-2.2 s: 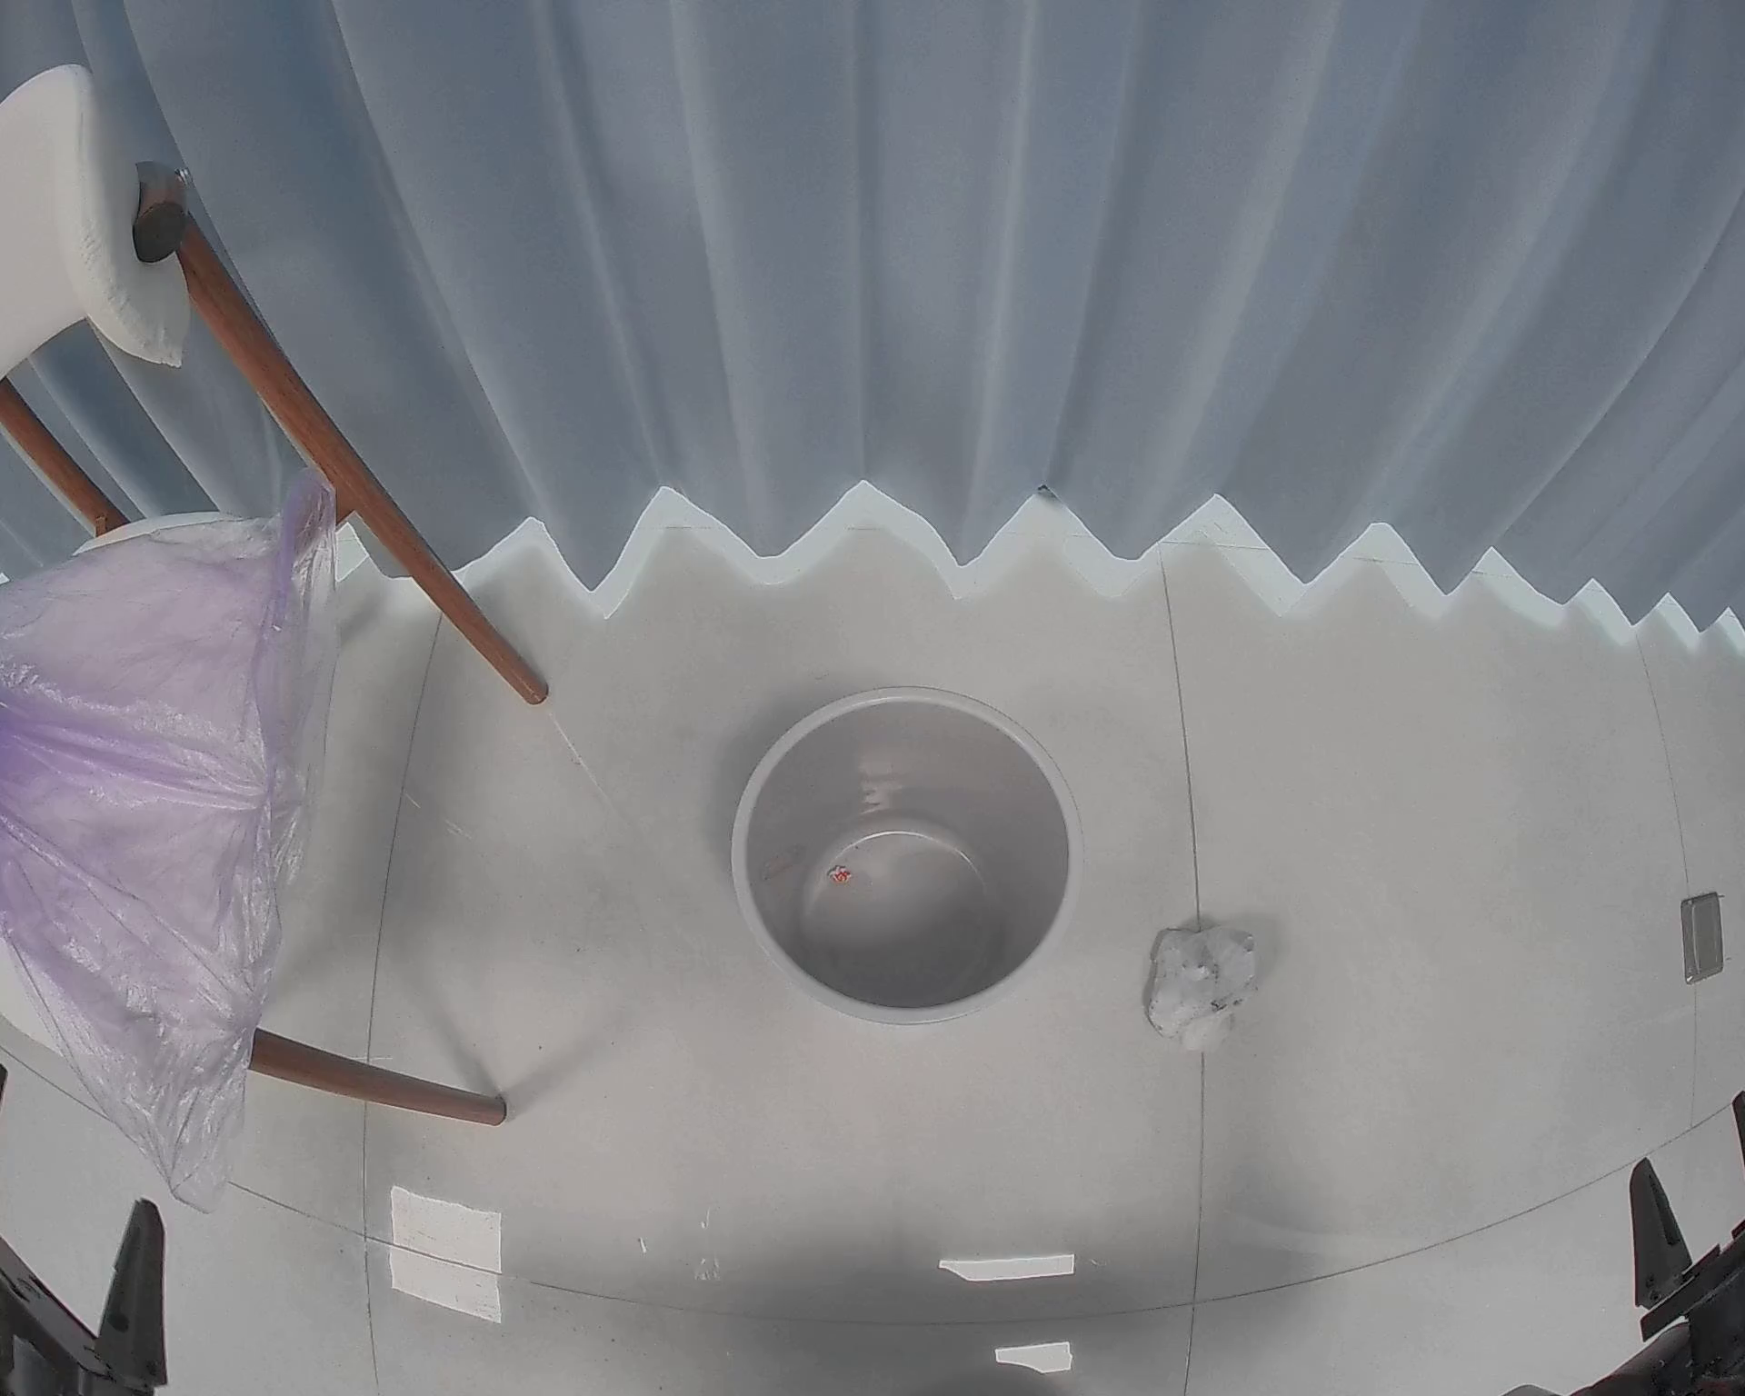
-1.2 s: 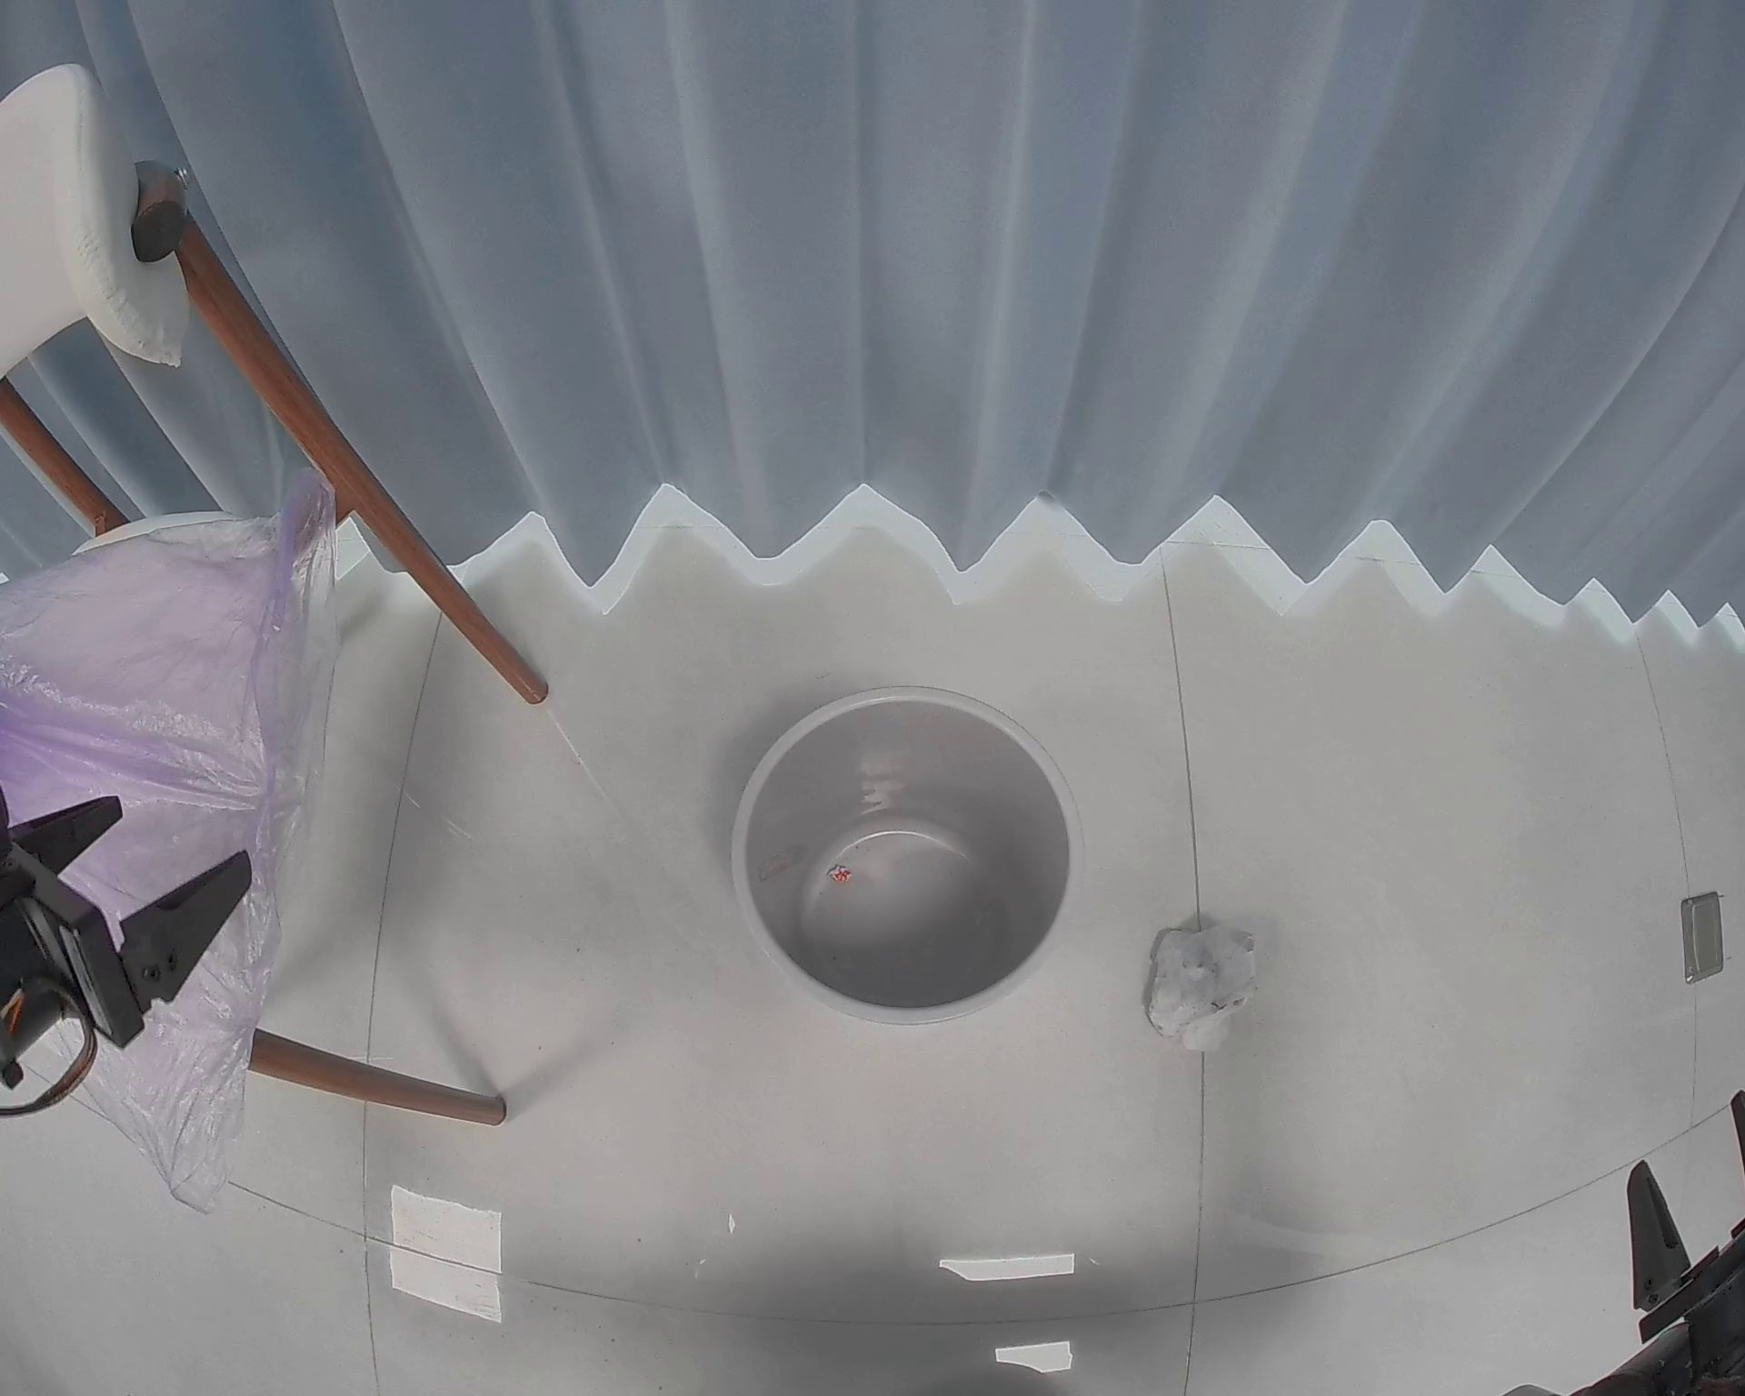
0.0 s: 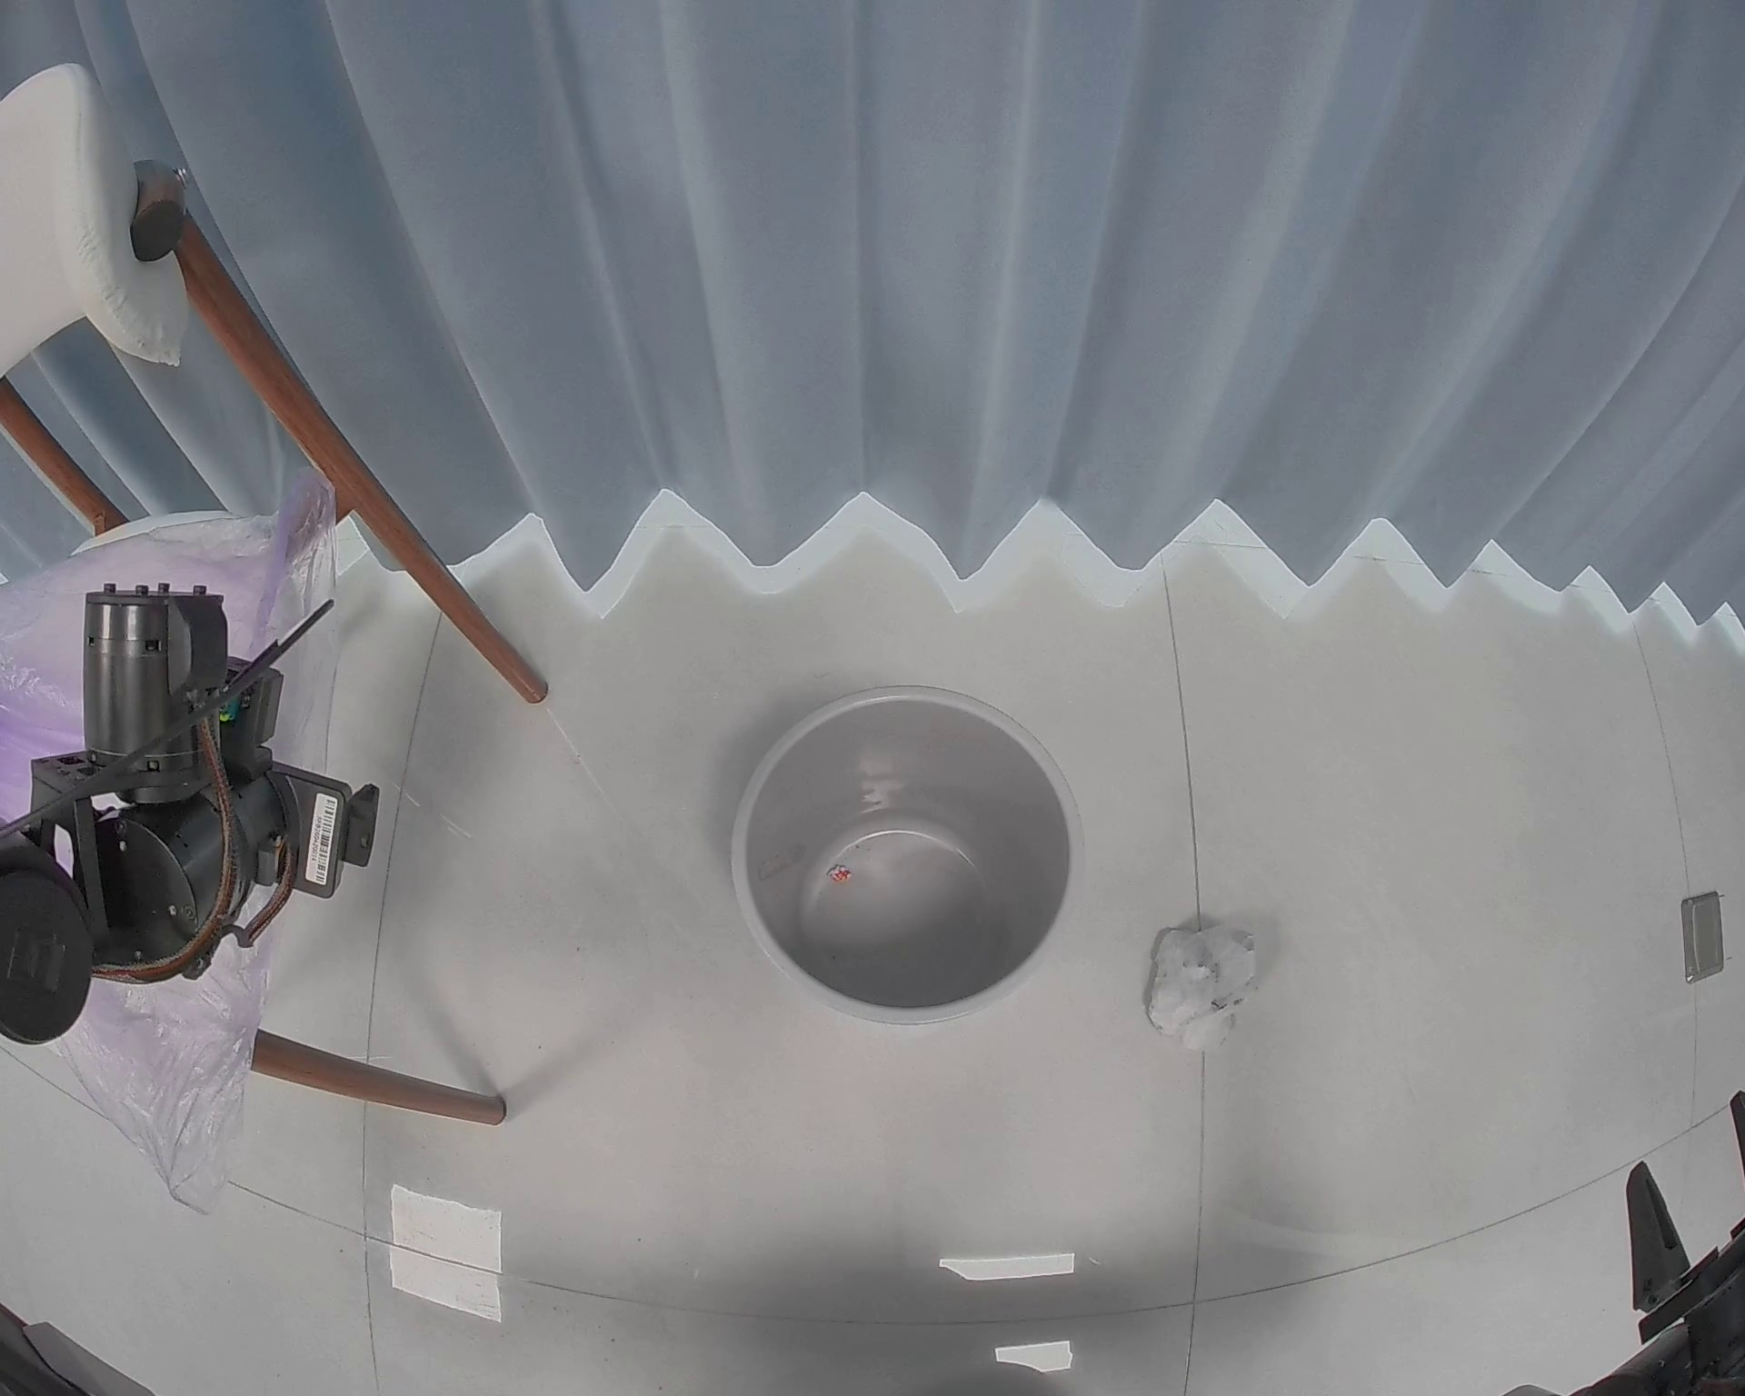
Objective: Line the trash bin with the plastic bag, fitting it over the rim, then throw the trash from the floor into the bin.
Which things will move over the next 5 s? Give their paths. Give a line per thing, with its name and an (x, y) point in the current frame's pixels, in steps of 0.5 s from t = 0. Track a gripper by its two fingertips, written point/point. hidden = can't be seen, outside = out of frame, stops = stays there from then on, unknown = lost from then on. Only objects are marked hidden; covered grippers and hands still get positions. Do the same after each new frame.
purple plastic bag: (142, 791) (153, 789) (172, 785) (367, 721) (630, 659) (781, 644) (854, 650) (900, 667) (832, 731) (812, 763) (826, 763)
robot's left gripper: (220, 749)/(367, 795) (249, 776)/(256, 778) (276, 689)/(283, 690) (400, 425)/(407, 423) (742, 312)/(751, 308) (909, 266)/(919, 262) (843, 377)/(852, 374) (801, 457)/(811, 454) (782, 584)/(793, 583) (770, 691)/(781, 693) (830, 811)/(841, 815)

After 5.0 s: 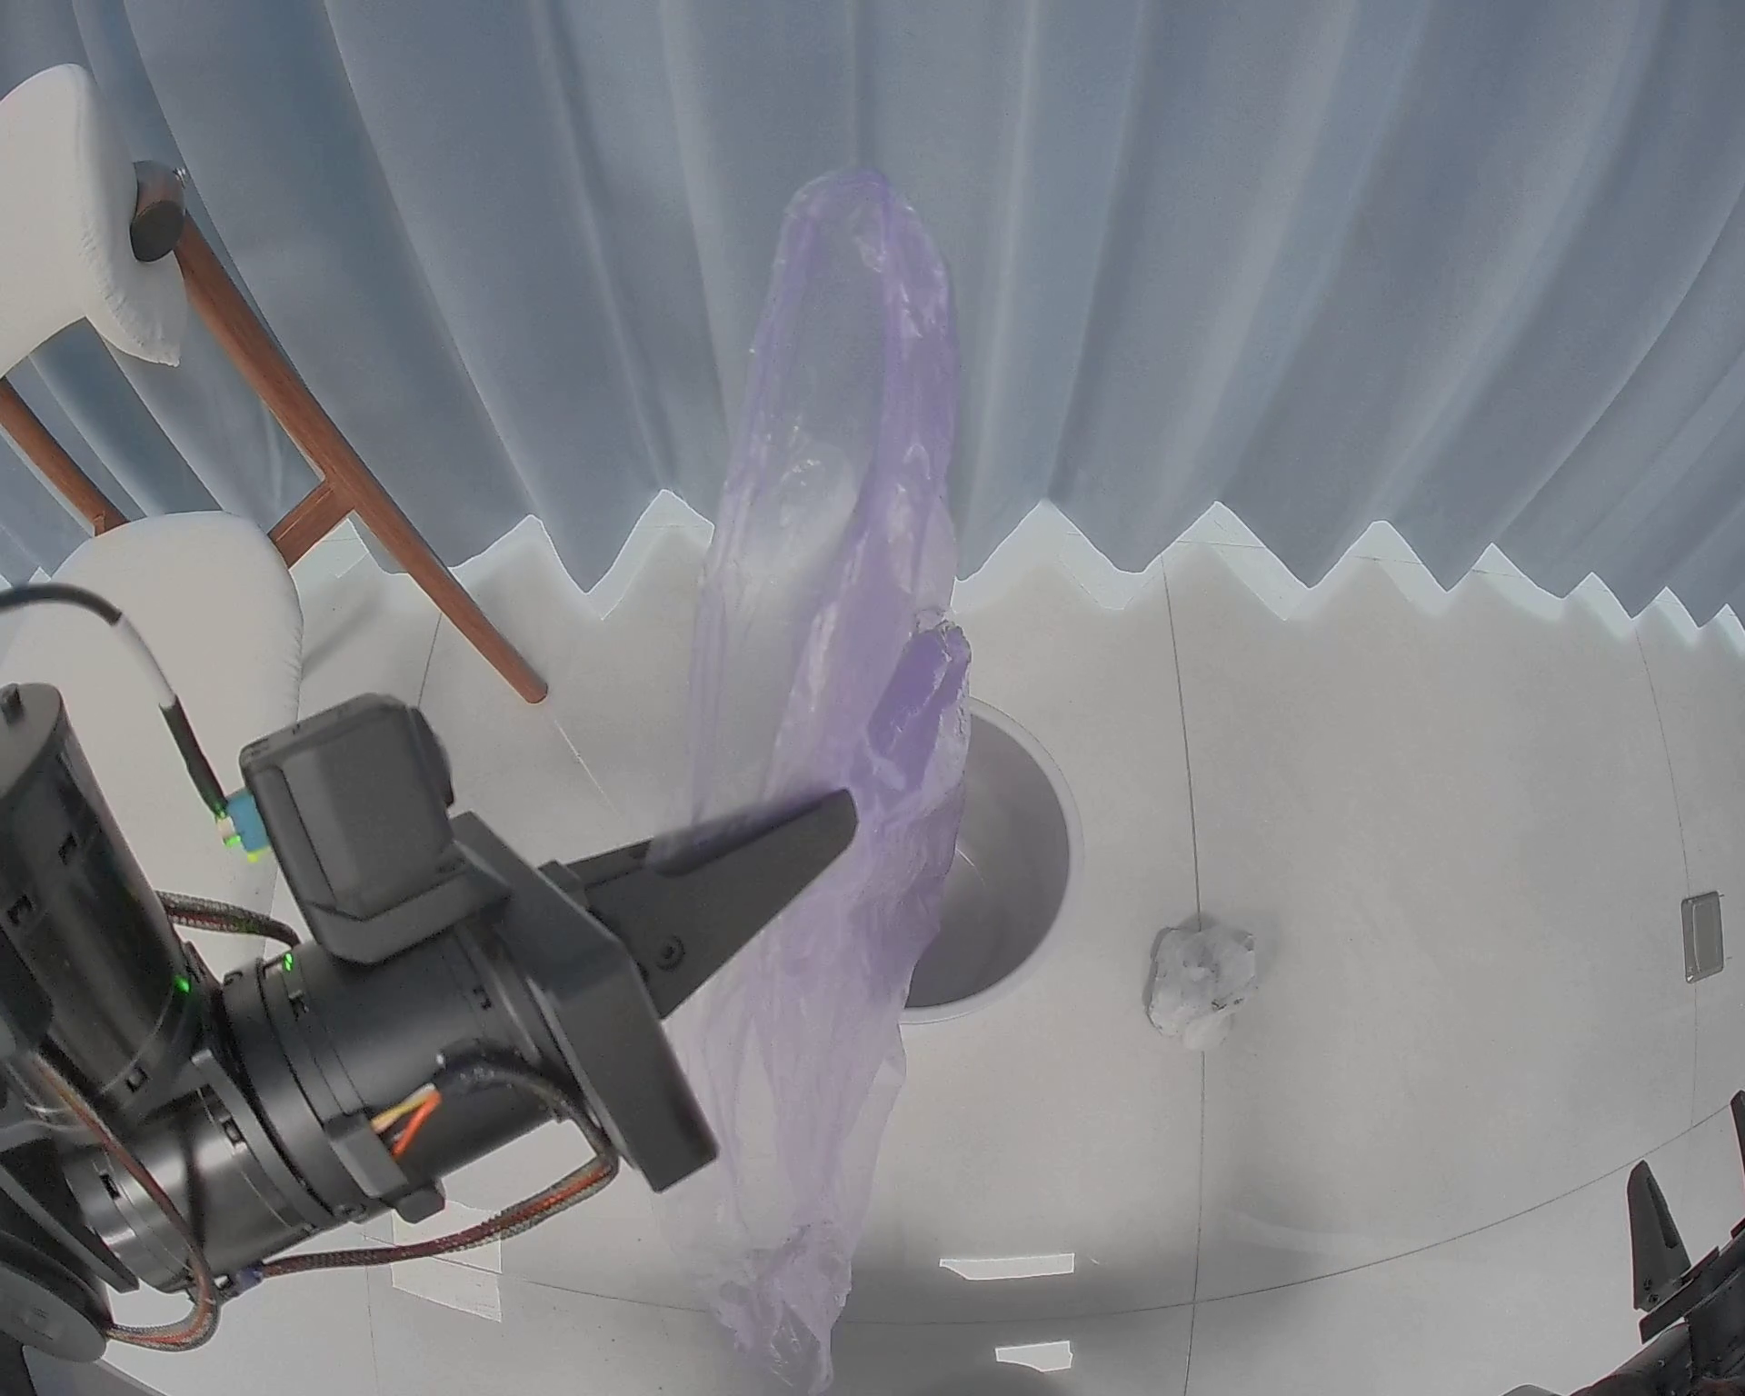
purple plastic bag: (826, 763) (823, 837) (819, 911) (810, 913) (859, 919) (893, 916) (860, 863) (851, 859) (871, 878) (875, 864) (887, 862)
robot's left gripper: (830, 811)/(841, 815) (814, 860)/(825, 864) (809, 993)/(820, 1001) (706, 816)/(715, 820) (866, 749)/(875, 755) (759, 631)/(767, 636) (705, 506)/(713, 511) (917, 759)/(923, 767) (808, 813)/(813, 822) (805, 800)/(812, 809) (862, 767)/(870, 775)
robot's right gripper: (1642, 1169)/(1735, 1106) (1641, 1169)/(1735, 1106) (1642, 1169)/(1735, 1106) (1641, 1169)/(1735, 1106) (1641, 1169)/(1735, 1106) (1641, 1170)/(1734, 1107) (1641, 1170)/(1734, 1106) (1640, 1171)/(1734, 1107) (1649, 1164)/(1736, 1099) (1697, 955)/(1718, 940) (1305, 879)/(1377, 952)

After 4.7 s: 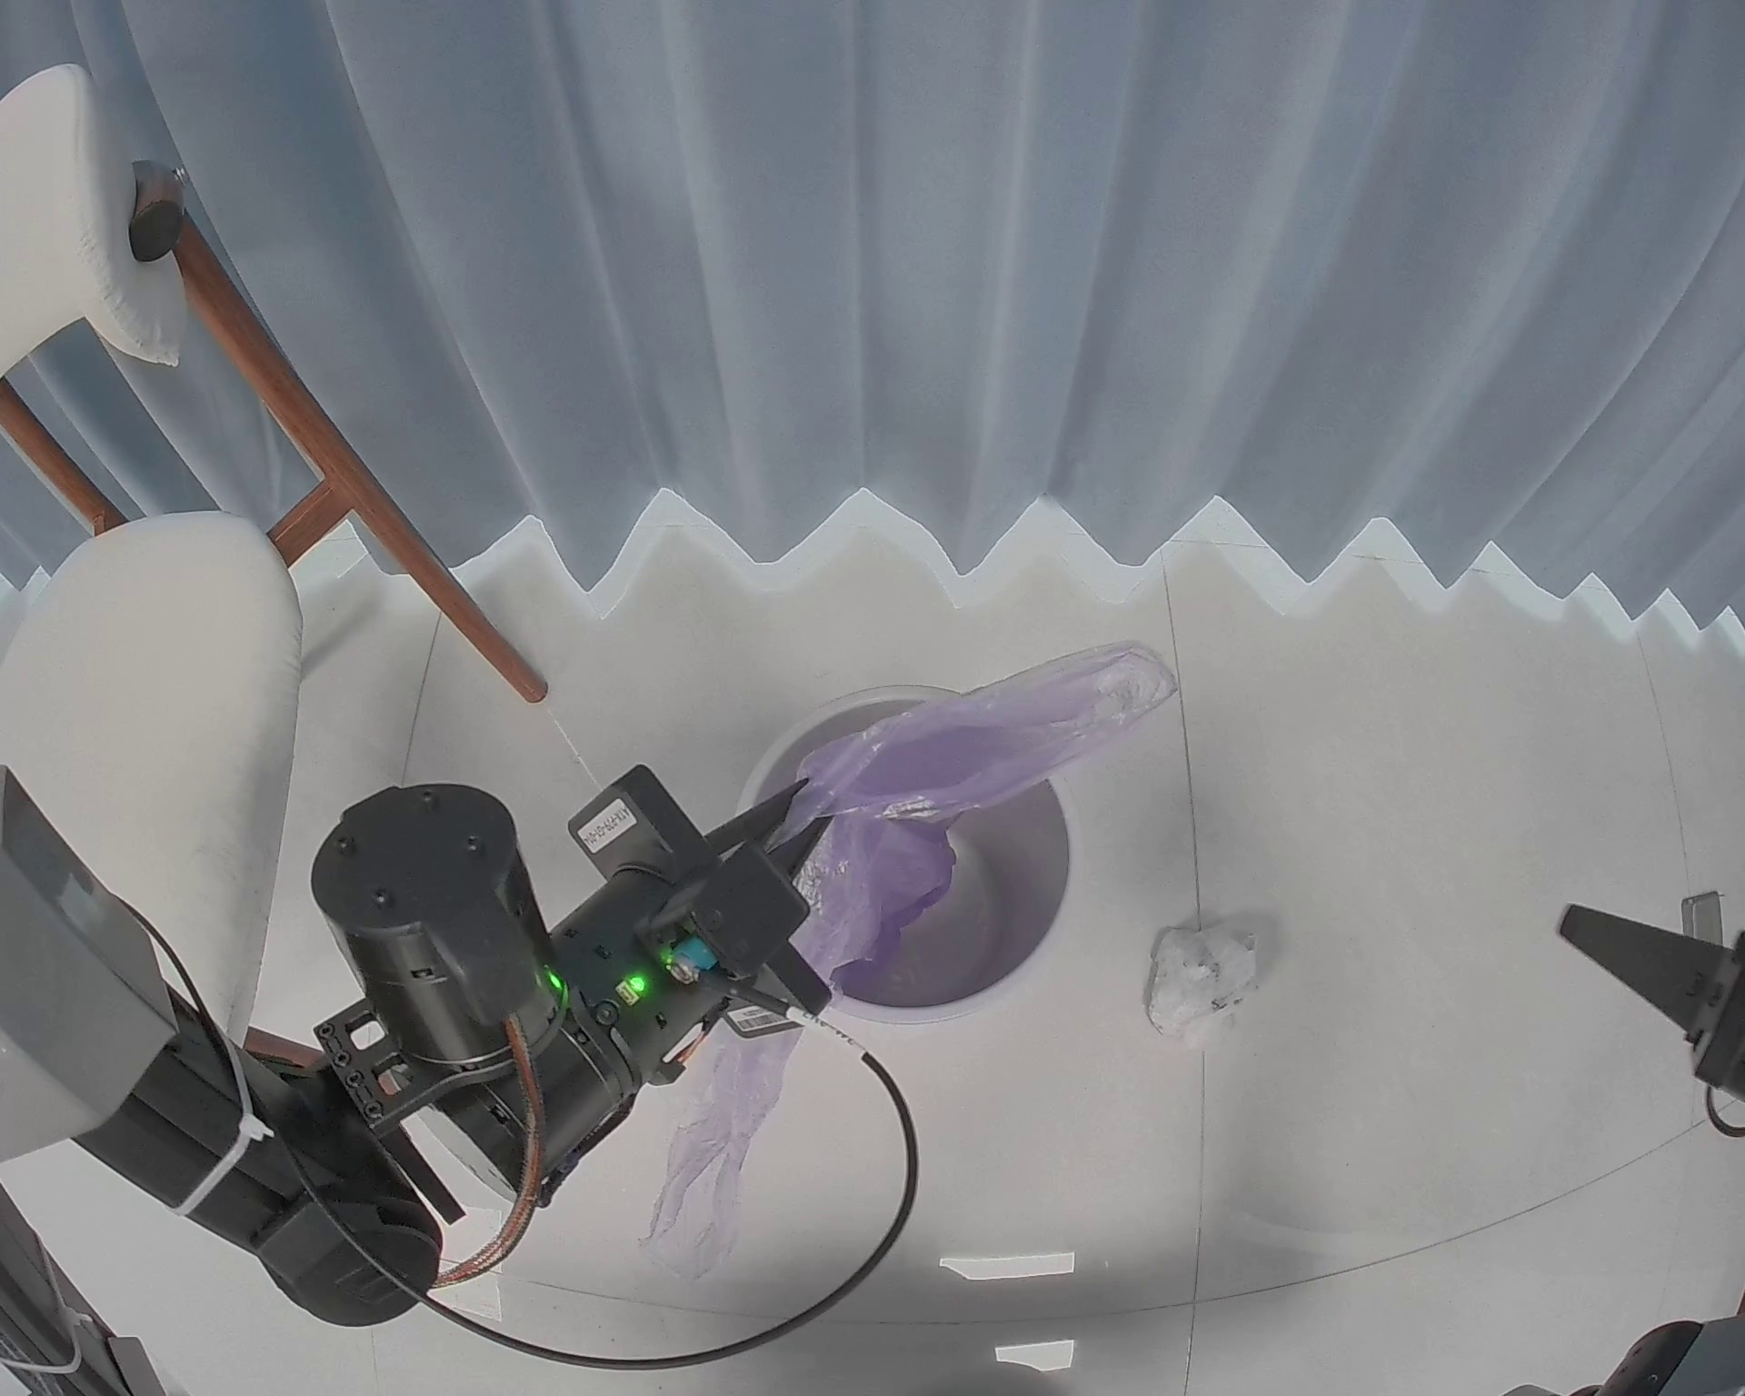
purple plastic bag: (872, 859) (896, 865) (905, 870) (911, 874) (920, 876) (919, 864) (932, 849) (928, 841) (907, 836) (884, 835) (874, 855)
robot's left gripper: (813, 786)/(820, 795) (891, 777)/(900, 786) (902, 798)/(909, 806) (907, 809)/(914, 817) (895, 844)/(903, 852) (789, 787)/(957, 948) (663, 930)/(833, 1095) (606, 920)/(779, 1052) (648, 921)/(793, 1025) (724, 926)/(732, 930) (684, 792)/(691, 792)
robot's right gripper: (1572, 924)/(1600, 936) (1175, 830)/(1265, 927) (1072, 771)/(1175, 871) (1042, 779)/(1148, 873) (1072, 789)/(1078, 795) (1108, 713)/(1114, 718) (1120, 685)/(1126, 690) (1118, 678)/(1125, 682) (1112, 664)/(1119, 669) (1125, 651)/(1131, 656) (1162, 663)/(1168, 667)

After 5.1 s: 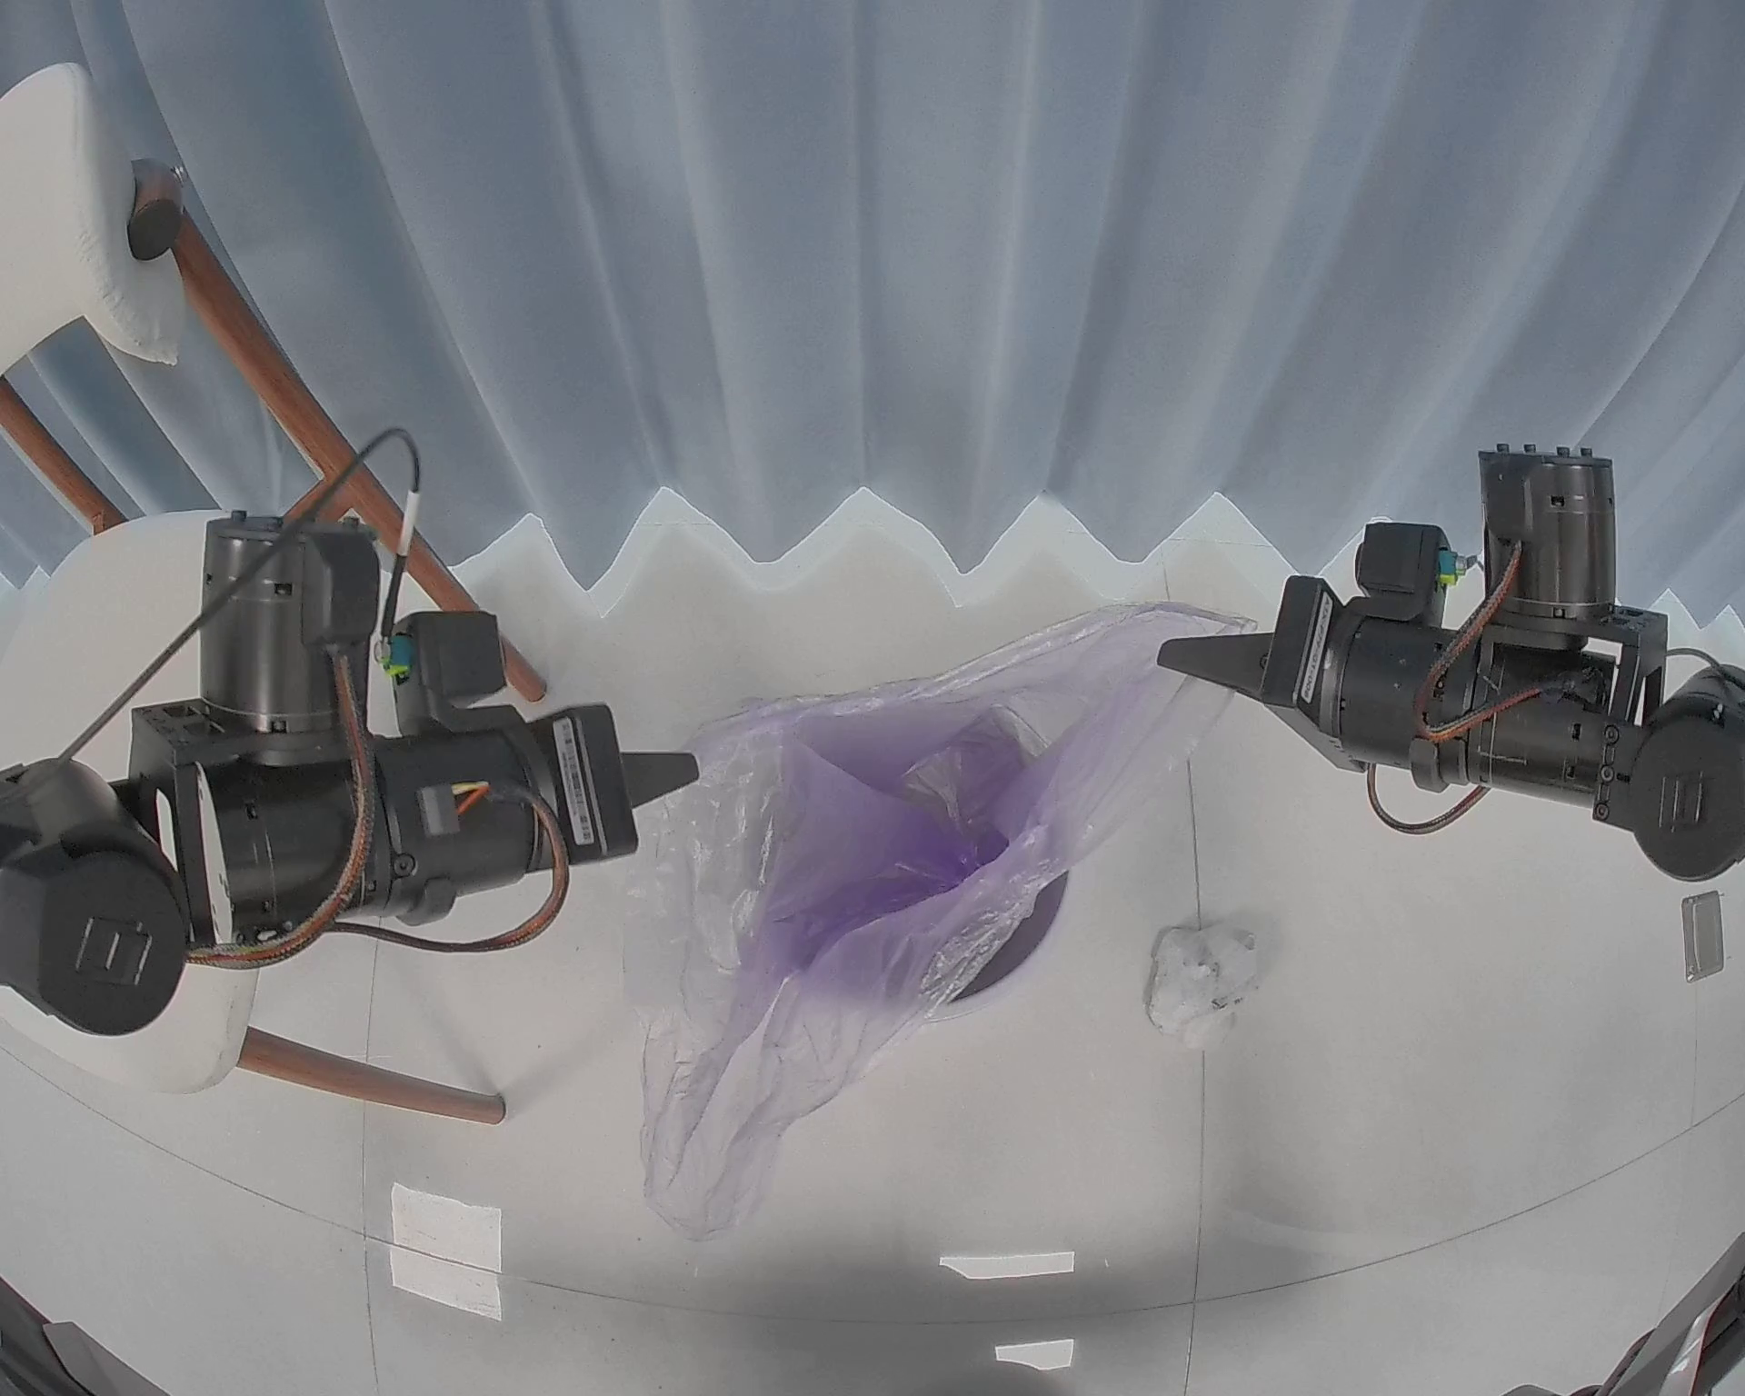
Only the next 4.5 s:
purple plastic bag: (872, 859) (881, 883) (889, 907) (892, 920) (896, 914) (915, 898) (878, 799) (897, 750) (911, 777) (917, 777)
robot's left gripper: (683, 769)/(690, 767) (656, 780)/(662, 776) (514, 1045)/(521, 1048) (489, 1033)/(599, 1090) (624, 923)/(760, 965) (781, 921)/(787, 921) (715, 697)/(722, 695) (724, 637)/(729, 636) (749, 663)/(755, 661) (784, 680)/(790, 678)
robot's right gripper: (1172, 663)/(1177, 667) (1177, 635)/(1183, 638) (1169, 642)/(1175, 645) (1155, 648)/(1161, 651) (1153, 643)/(1159, 646) (1149, 649)/(1155, 652) (1161, 540)/(1167, 543) (1132, 566)/(1137, 569) (1114, 691)/(1181, 726) (1081, 638)/(1163, 734)

